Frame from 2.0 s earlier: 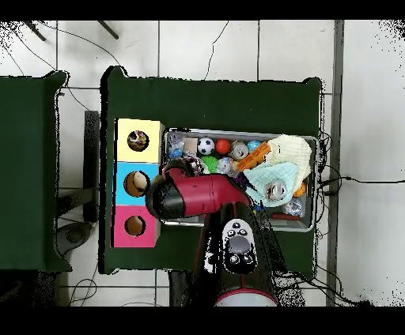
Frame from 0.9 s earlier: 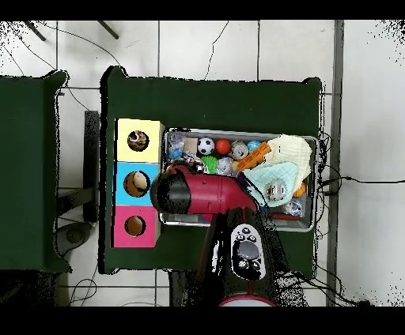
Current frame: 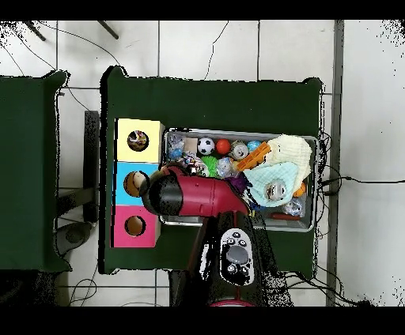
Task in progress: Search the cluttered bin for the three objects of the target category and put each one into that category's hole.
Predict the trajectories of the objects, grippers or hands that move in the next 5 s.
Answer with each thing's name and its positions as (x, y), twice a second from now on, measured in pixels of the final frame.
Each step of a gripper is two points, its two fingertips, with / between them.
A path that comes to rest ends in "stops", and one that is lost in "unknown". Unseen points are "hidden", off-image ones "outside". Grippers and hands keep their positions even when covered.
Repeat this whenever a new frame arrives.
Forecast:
gripper: (183, 168)/(183, 168) (181, 174)/(181, 174) (182, 177)/(182, 177) (179, 175)/(191, 178) (187, 172)/(199, 176) (187, 172)/(199, 176) (188, 169)/(200, 173) (190, 168)/(202, 171) (188, 167)/(200, 170) (185, 168)/(197, 171) (185, 163)/(197, 166)

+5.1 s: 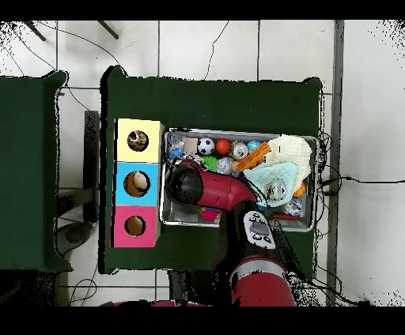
multicolored knotted rope: (191, 166) (191, 166) (191, 166) (191, 166) hidden hidden hidden (188, 160) (184, 151) (178, 147) (171, 145)
gripper: (186, 162)/(197, 165) (190, 159)/(202, 162) (190, 157)/(202, 160) (189, 158)/(200, 161) (189, 157)/(200, 160) (193, 158)/(193, 158) (191, 157)/(191, 157) (190, 155)/(190, 155) (187, 148)/(187, 148) (182, 143)/(182, 143) (176, 143)/(176, 143)

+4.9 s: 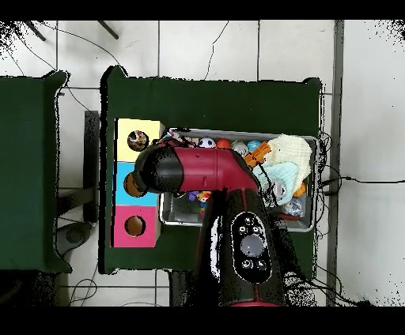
multicolored knotted rope: (173, 145) (164, 145) (148, 148) (134, 154) (132, 157) hidden hidden hidden hidden hidden hidden
gripper: (179, 143)/(179, 143) (172, 144)/(172, 144) (155, 147)/(155, 147) (141, 149)/(141, 149) (138, 156)/(138, 156) (139, 150)/(139, 150) (137, 141)/(137, 141) (136, 135)/(136, 135) (139, 133)/(139, 133) (143, 133)/(143, 133) (145, 135)/(145, 135)

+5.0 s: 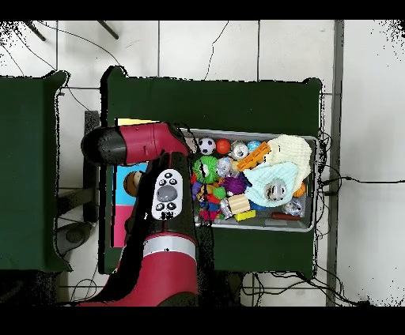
gripper: (145, 135)/(145, 135) (146, 134)/(146, 134) (146, 134)/(146, 134) (146, 135)/(146, 135) (138, 137)/(147, 136) (138, 138)/(147, 137) (138, 138)/(147, 137) (137, 138)/(147, 137) (137, 138)/(147, 138) (141, 129)/(154, 129) (148, 119)/(163, 120)

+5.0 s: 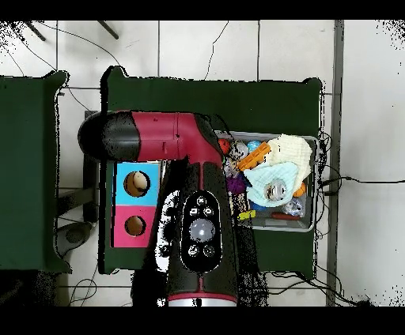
gripper: (146, 121)/(160, 121) (160, 119)/(175, 120) (185, 130)/(199, 131) (194, 137)/(207, 138) (189, 141)/(202, 142) (192, 147)/(205, 147) (202, 152)/(214, 153) (207, 155)/(220, 155) (208, 159)/(220, 159) (207, 161)/(219, 161) (207, 158)/(218, 157)

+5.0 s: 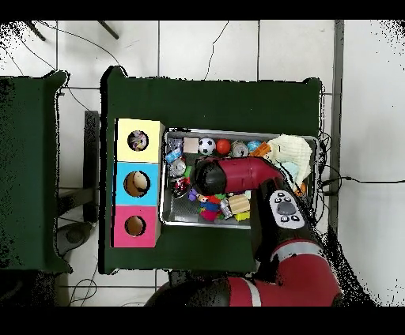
gripper: (207, 160)/(218, 160) (204, 155)/(215, 154) (212, 155)/(212, 155) (209, 157)/(209, 157) (200, 162)/(200, 162) (193, 164)/(197, 164) (180, 170)/(193, 168) (181, 175)/(193, 173) (196, 185)/(208, 182) (204, 188)/(215, 184) (209, 183)/(221, 180)

